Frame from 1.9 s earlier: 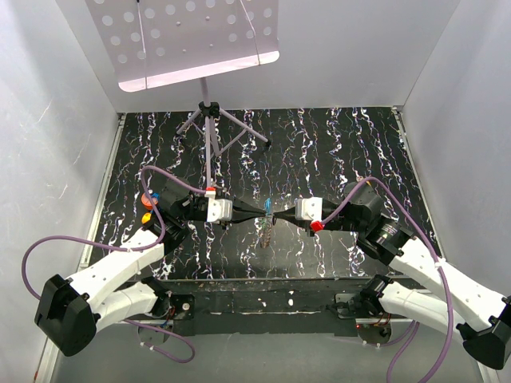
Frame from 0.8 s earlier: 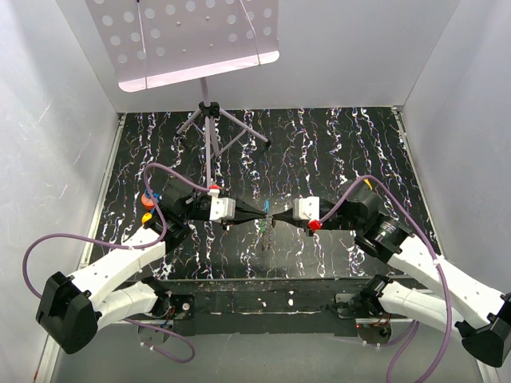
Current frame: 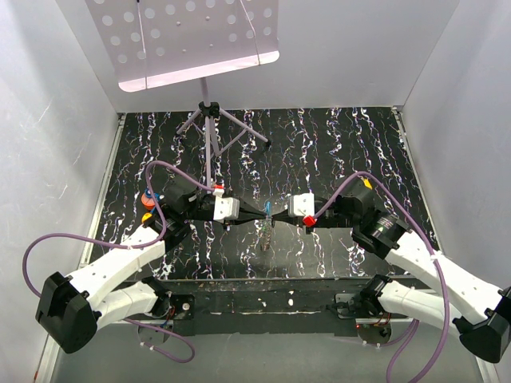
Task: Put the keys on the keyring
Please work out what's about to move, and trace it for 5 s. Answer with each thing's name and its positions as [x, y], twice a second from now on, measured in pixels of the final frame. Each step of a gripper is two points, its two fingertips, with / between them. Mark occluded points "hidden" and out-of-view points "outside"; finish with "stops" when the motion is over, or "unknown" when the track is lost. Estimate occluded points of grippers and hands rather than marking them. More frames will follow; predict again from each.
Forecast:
keyring with chain and blue and green tags: [267, 226] [267, 226] [265, 226] [265, 226] [264, 226] [265, 226] [265, 226] [265, 224] [267, 222] [271, 218] [270, 214]
black-headed key: [272, 221] [272, 221] [272, 222] [272, 222] [272, 221] [272, 221] [272, 221] [272, 220] [272, 218] [275, 212] [275, 210]
robot's left gripper: [266, 215]/[266, 217] [267, 215]/[266, 217] [266, 215]/[266, 218] [266, 216]/[265, 218] [265, 215]/[265, 217] [265, 215]/[265, 217] [266, 215]/[266, 217] [266, 212]/[266, 214] [267, 209]/[267, 211] [271, 202]/[271, 204] [271, 196]/[271, 197]
robot's right gripper: [271, 217]/[271, 217] [271, 217]/[271, 217] [271, 218]/[271, 218] [271, 218]/[271, 218] [270, 217]/[270, 217] [270, 217]/[270, 217] [270, 217]/[270, 217] [270, 216]/[270, 216] [270, 214]/[270, 214] [273, 210]/[273, 210] [275, 216]/[275, 208]

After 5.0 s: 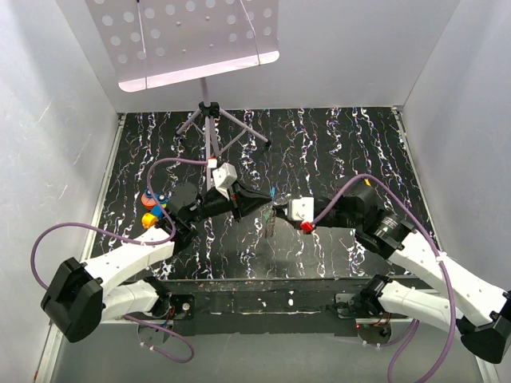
keyring with chain and blue and green tags: [270, 214] [269, 215] [270, 216] [271, 218] [269, 221] [270, 219] [269, 217] [271, 216] [269, 217] [274, 221] [287, 236]
black-headed key: [275, 210] [277, 213] [275, 218] [275, 219] [274, 218] [273, 217] [277, 215] [276, 214] [276, 214] [281, 218] [292, 233]
robot's left gripper: [271, 196]/[271, 197] [271, 201]/[272, 203] [271, 206]/[271, 208] [272, 206]/[272, 208] [272, 202]/[272, 204] [272, 202]/[272, 204] [271, 201]/[272, 203] [271, 200]/[271, 202] [271, 200]/[271, 202] [266, 195]/[268, 215] [267, 193]/[268, 213]
robot's right gripper: [275, 215]/[275, 208] [285, 216]/[287, 197] [280, 212]/[280, 206] [276, 208]/[276, 205] [275, 207]/[275, 204] [275, 207]/[275, 204] [275, 206]/[275, 202] [274, 202]/[274, 200] [274, 203]/[274, 203] [280, 207]/[280, 207] [292, 225]/[292, 225]

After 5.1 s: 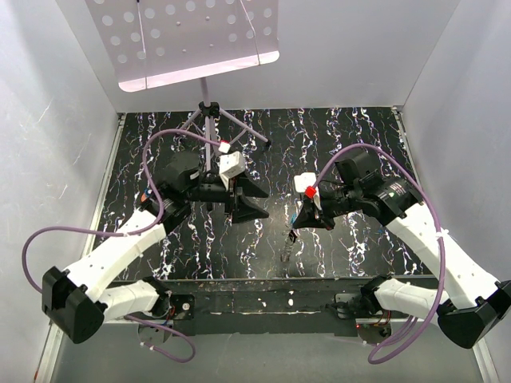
keyring with chain and blue and green tags: [289, 238] [289, 237] [287, 237] [287, 238] [290, 237] [288, 226] [283, 215] [277, 217] [275, 213] [275, 208] [274, 208]
black-headed key: [293, 235] [293, 235] [292, 234] [292, 234] [294, 233] [292, 220] [289, 208] [286, 210] [284, 208] [282, 203] [282, 199]
robot's left gripper: [268, 197]/[270, 214] [282, 214]/[281, 224] [289, 219]/[288, 227] [290, 223]/[290, 227] [291, 225]/[291, 227] [286, 220]/[286, 221] [283, 197]/[283, 198] [280, 201]/[280, 203] [278, 199]/[278, 201] [277, 193]/[278, 195] [277, 190]/[278, 192]
robot's right gripper: [293, 226]/[293, 226] [293, 225]/[293, 225] [293, 225]/[293, 225] [293, 224]/[293, 224] [293, 224]/[293, 224] [295, 230]/[294, 209] [294, 216]/[296, 195] [294, 200]/[297, 190] [283, 187]/[287, 179] [278, 197]/[283, 187] [280, 189]/[284, 183]

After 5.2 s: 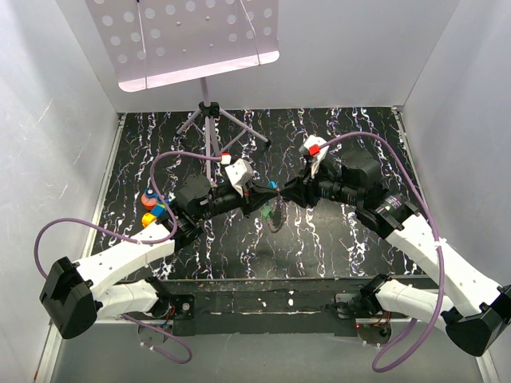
keyring with chain and blue and green tags: [273, 209] [274, 206] [272, 210] [271, 211] [271, 212] [270, 211] [267, 207] [267, 210] [269, 212] [268, 212] [273, 221]
black-headed key: [282, 197] [280, 198] [279, 203] [278, 205] [278, 205] [277, 206] [273, 202] [271, 203] [272, 206] [271, 207] [278, 216]
robot's left gripper: [277, 190]/[278, 192] [276, 189]/[277, 191] [273, 192]/[273, 193] [271, 194]/[272, 196] [271, 194]/[272, 196] [271, 194]/[272, 195] [269, 189]/[270, 190] [267, 191]/[267, 193] [268, 194]/[269, 196] [268, 195]/[269, 196] [256, 183]/[260, 202]
robot's right gripper: [280, 191]/[284, 185] [282, 196]/[286, 188] [281, 201]/[284, 189] [278, 200]/[280, 190] [272, 195]/[275, 188] [273, 195]/[274, 191] [273, 198]/[275, 195] [276, 199]/[276, 190] [272, 197]/[272, 194] [270, 197]/[270, 197] [274, 205]/[274, 205]

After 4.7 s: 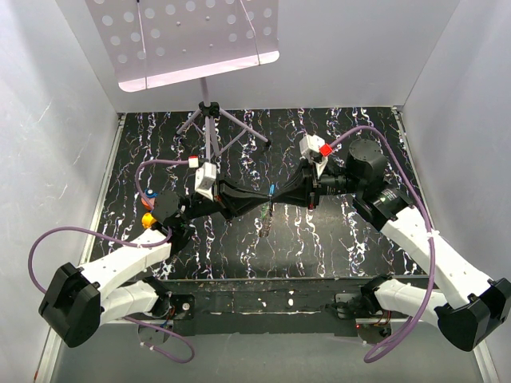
keyring with chain and blue and green tags: [267, 212] [278, 223] [288, 226] [293, 228] [293, 229] [292, 231] [292, 232] [288, 226] [279, 205] stops
black-headed key: [271, 207] [283, 219] [295, 222] [299, 223] [299, 223] [299, 223] [300, 223] [295, 220] [286, 197] stops
robot's left gripper: [268, 194]/[269, 196] [255, 182]/[258, 207] [280, 200]/[280, 216] [289, 207]/[291, 214] [292, 206]/[293, 213] [293, 209]/[294, 216] [296, 216]/[296, 217] [292, 215]/[292, 217] [281, 188]/[281, 190] stops
robot's right gripper: [270, 198]/[270, 198] [283, 214]/[283, 214] [295, 218]/[295, 218] [296, 215]/[296, 215] [296, 216]/[296, 216] [296, 216]/[296, 216] [296, 215]/[296, 215] [297, 213]/[296, 203] [299, 221]/[297, 197] [290, 190]/[290, 178] [286, 186]/[286, 178]

